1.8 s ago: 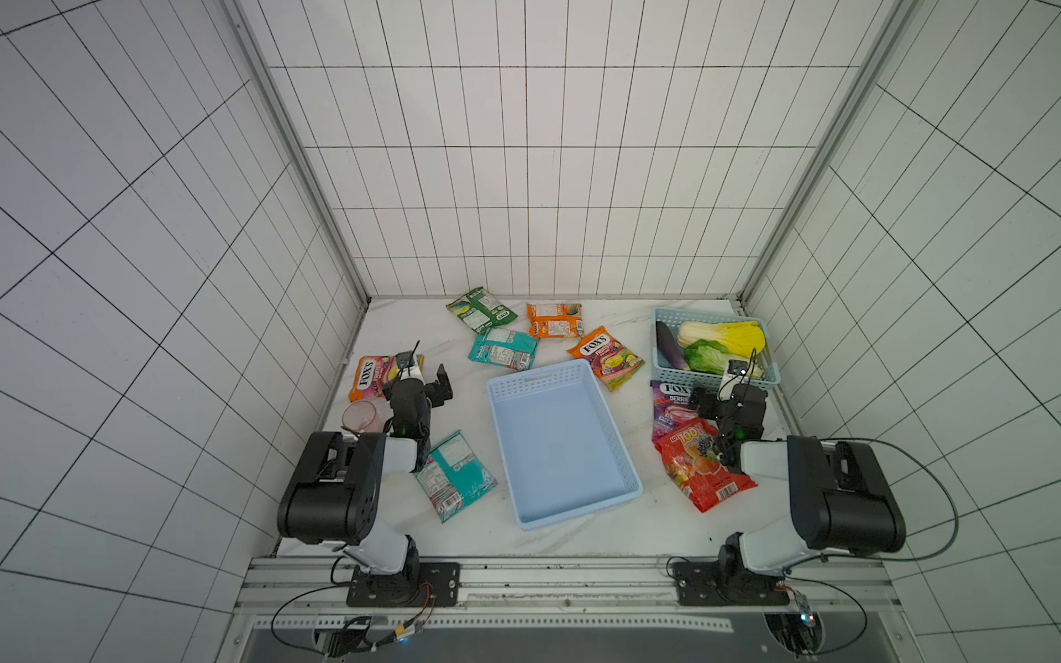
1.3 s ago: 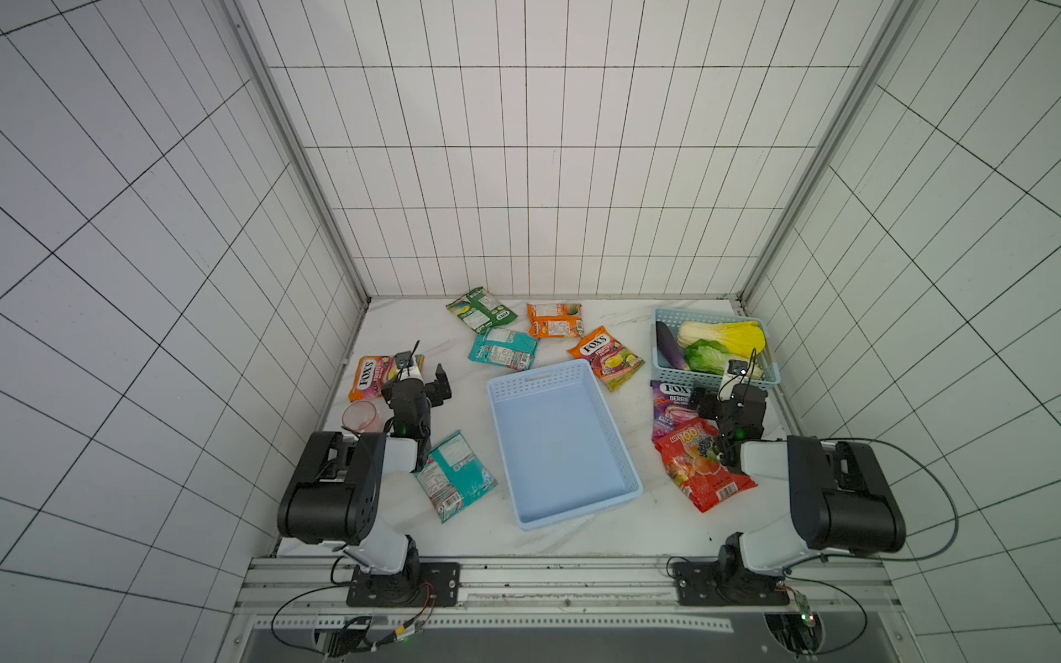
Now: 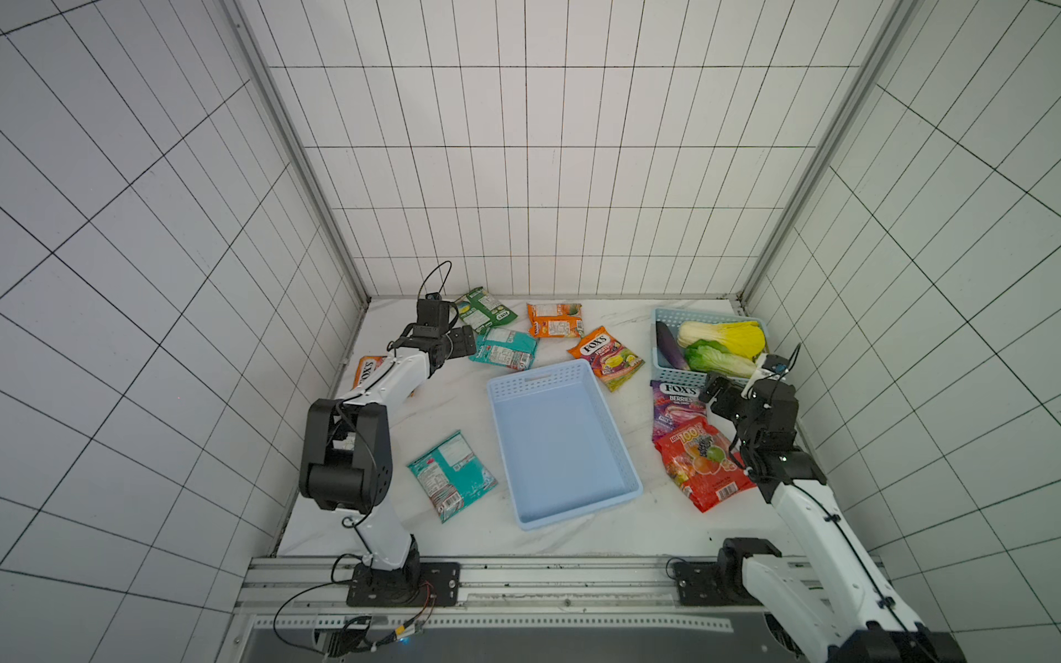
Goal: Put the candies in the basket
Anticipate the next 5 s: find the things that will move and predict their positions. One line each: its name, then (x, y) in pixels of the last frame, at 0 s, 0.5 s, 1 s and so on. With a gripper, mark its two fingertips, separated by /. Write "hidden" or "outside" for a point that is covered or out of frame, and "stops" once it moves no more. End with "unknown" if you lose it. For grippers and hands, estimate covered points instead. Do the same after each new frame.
robot's left gripper: (432, 345)/(469, 338) (458, 344)/(483, 340) (472, 349)/(486, 345) (477, 349)/(478, 348) (476, 329)/(477, 329) (476, 311)/(477, 310) (446, 332)/(465, 322) (445, 356)/(471, 343) (455, 361)/(476, 353) (467, 355)/(468, 355) (468, 345)/(469, 345)
robot's right gripper: (710, 373)/(751, 392) (701, 382)/(741, 400) (698, 384)/(738, 400) (692, 384)/(732, 399) (683, 377)/(722, 390) (647, 378)/(685, 375) stops

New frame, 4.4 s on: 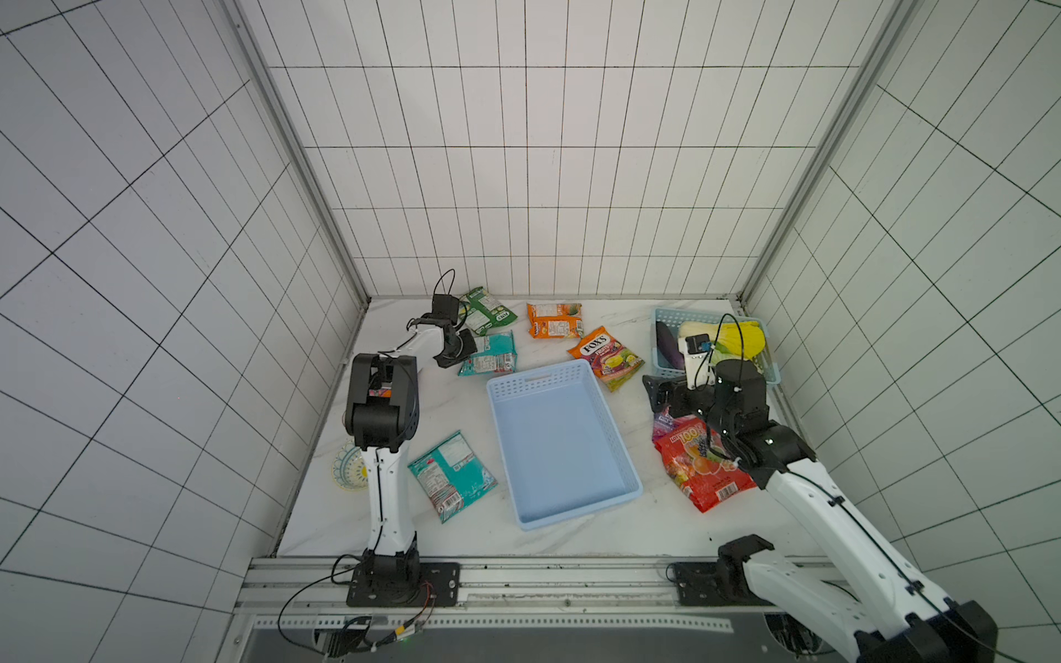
teal candy bag: (487, 355) (484, 352) (481, 341) (489, 330) (512, 330) (531, 332) (532, 333) (545, 363) (558, 393) (543, 408) (529, 414)
robot's left gripper: (467, 355)/(468, 355) (469, 350)/(470, 349) (465, 330)/(466, 330) (471, 315)/(472, 314) (496, 318)/(497, 317) (515, 318)/(515, 318) (513, 320)/(513, 320) (481, 337)/(497, 328) (446, 352)/(477, 345) (433, 353)/(468, 346) (432, 350)/(467, 344)
robot's right gripper: (643, 378)/(683, 369) (643, 380)/(683, 370) (616, 393)/(653, 371) (588, 363)/(622, 350) (562, 337)/(586, 342) (550, 332)/(565, 342) (554, 338)/(554, 338) (575, 350)/(576, 350) (580, 384)/(581, 384) (559, 392)/(561, 392) (544, 395)/(547, 395)

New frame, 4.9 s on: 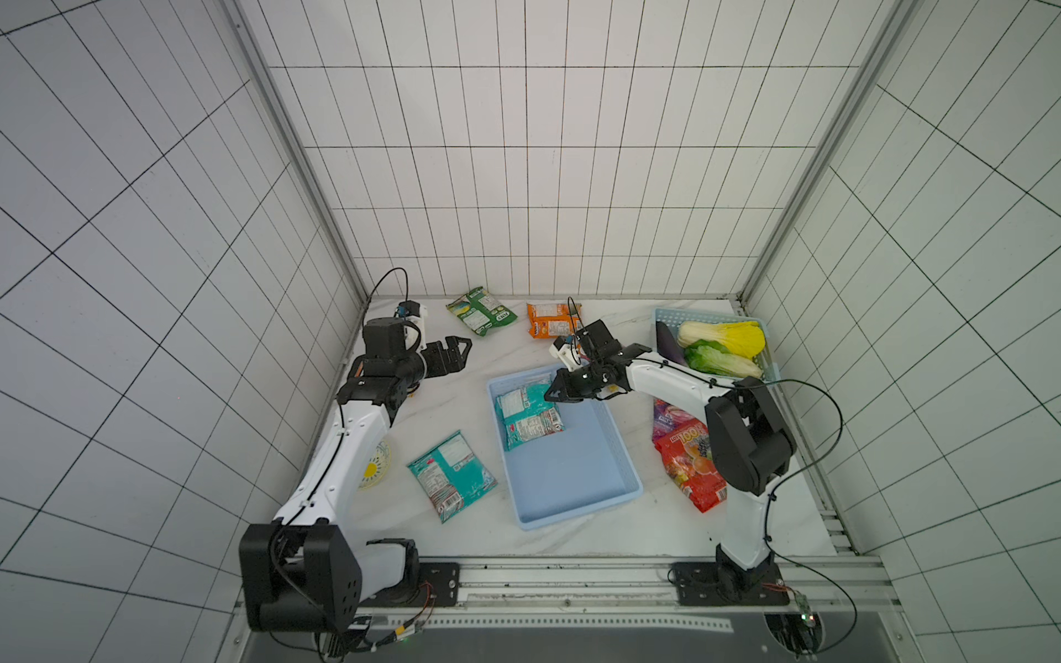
orange Fox's candy bag: (607, 358) (607, 358) (607, 358) (607, 358) (607, 358) (607, 358) (607, 358) (608, 358) (608, 356) (617, 348) (621, 341)
robot's right gripper: (545, 398)/(546, 398) (540, 391)/(553, 389) (558, 384)/(579, 378) (608, 364)/(634, 360) (610, 360)/(635, 355) (601, 348)/(623, 343) (593, 367)/(614, 362) (602, 366)/(613, 364) (609, 362)/(610, 362) (619, 348)/(620, 348) (626, 344)/(627, 343)

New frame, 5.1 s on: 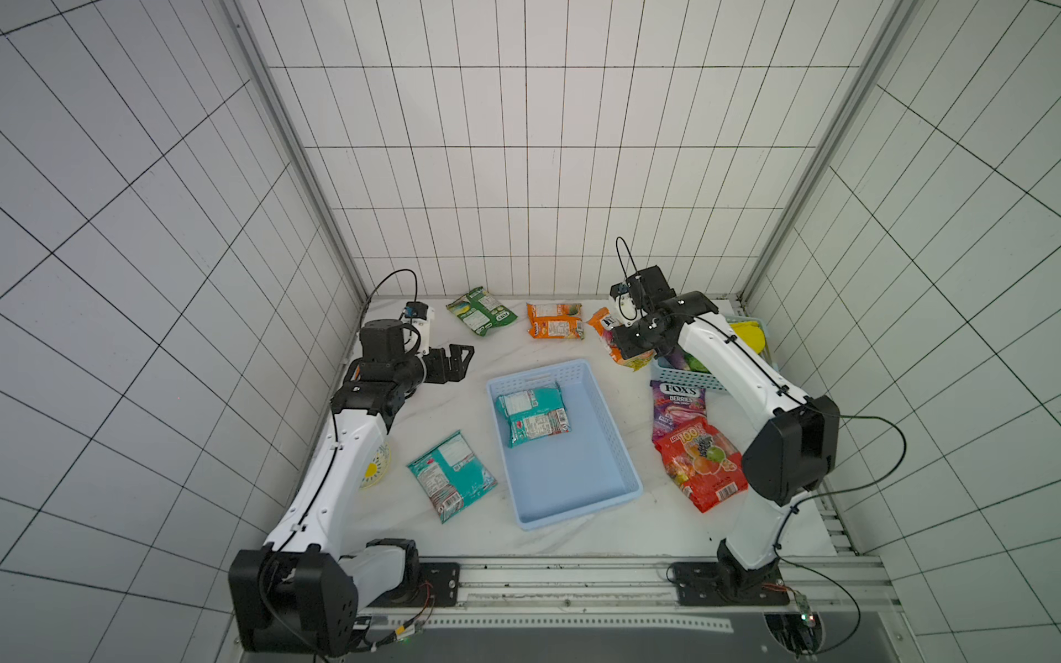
orange Fox's candy bag: (622, 340) (577, 383) (545, 435) (546, 461) (549, 471) stops
robot's left gripper: (431, 349)/(469, 351) (430, 349)/(468, 350) (429, 349)/(467, 350) (429, 350)/(468, 350) (429, 350)/(468, 350) (429, 350)/(467, 350) (423, 360)/(462, 365) (418, 390)/(456, 408) (418, 417)/(450, 440) (419, 435)/(446, 455) (425, 449)/(447, 464)
robot's right gripper: (624, 344)/(625, 344) (592, 388)/(592, 387) (562, 438)/(562, 436) (560, 461)/(560, 460) (559, 470)/(559, 469) (556, 479)/(558, 459) (561, 454)/(570, 427) (595, 422)/(621, 386) (620, 418)/(653, 385) stops

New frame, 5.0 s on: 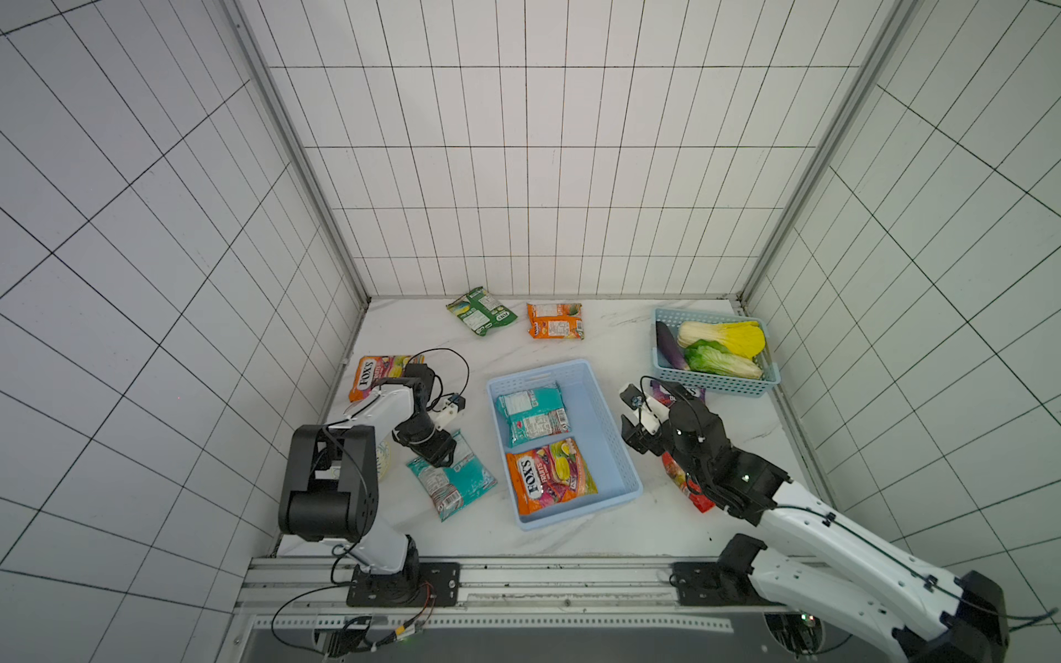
teal candy bag: (453, 474) (450, 469) (447, 440) (455, 373) (482, 335) (498, 360) (506, 365) (512, 356) (514, 355) (528, 376) (553, 419)
robot's left gripper: (426, 449)/(447, 464) (435, 454)/(438, 456) (433, 422)/(434, 424) (427, 352)/(429, 353) (452, 326)/(454, 327) (478, 358)/(479, 357) (484, 366)/(484, 366) (489, 360)/(489, 359) (493, 360)/(493, 360) (464, 364)/(480, 355) (423, 357)/(454, 347)
robot's right gripper: (624, 416)/(658, 383) (626, 414)/(660, 381) (628, 412)/(663, 379) (630, 411)/(665, 379) (629, 411)/(664, 379) (624, 410)/(661, 381) (602, 381)/(640, 369) (553, 356)/(579, 355) (538, 348)/(542, 348) (548, 368)/(550, 367) (573, 407)/(575, 407)

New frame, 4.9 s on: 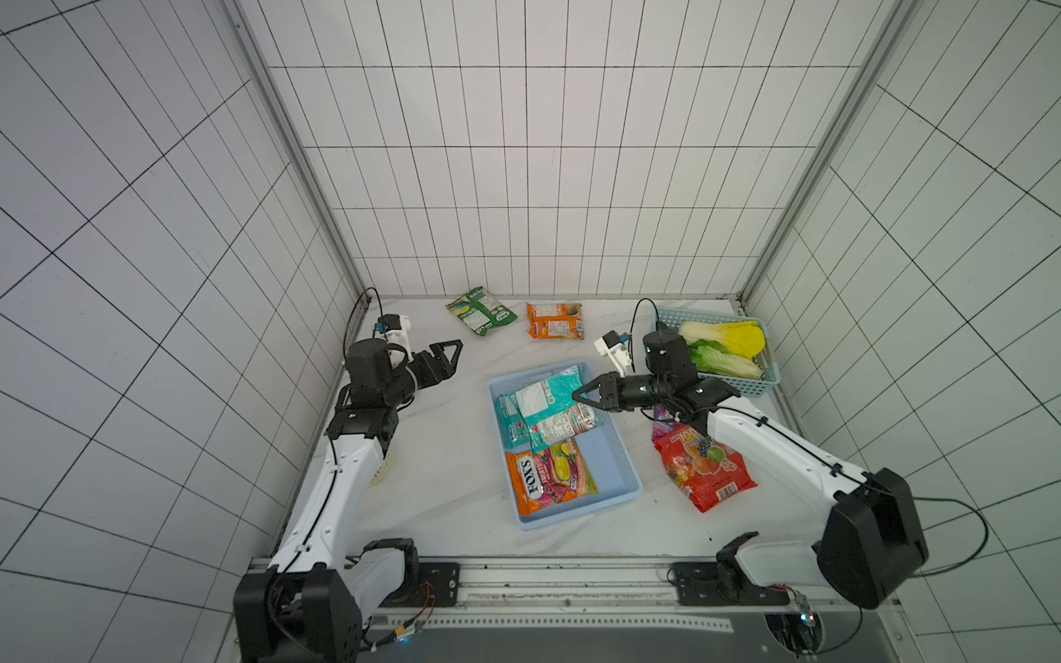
teal candy bag: (534, 414) (534, 414) (534, 414) (534, 414) (534, 414) (534, 414) (534, 414) (537, 401) (534, 393) stops
orange Fox's candy bag: (552, 476) (552, 476) (552, 476) (552, 476) (552, 476) (552, 476) (552, 476) (547, 459) (544, 449) (540, 439) (540, 439)
teal candy bag: (554, 409) (549, 456) (549, 474) (552, 481) (554, 484) (554, 484) (554, 484) (547, 467) (544, 456) (540, 446) (540, 446)
large light blue basket: (562, 443) (562, 443) (562, 443) (562, 443) (562, 443) (562, 443) (562, 443) (560, 429) (557, 419) (554, 411) (554, 411)
robot's left gripper: (430, 355)/(458, 345) (406, 361)/(442, 350) stops
robot's right gripper: (573, 396)/(574, 396) (565, 436)/(567, 437) (553, 456)/(564, 457) (563, 478)/(581, 473) (584, 445)/(609, 440) (613, 416)/(636, 414) (608, 414)/(621, 414) (607, 406)/(609, 406) (604, 398)/(606, 398) (602, 393)/(605, 394) (618, 384)/(634, 385)

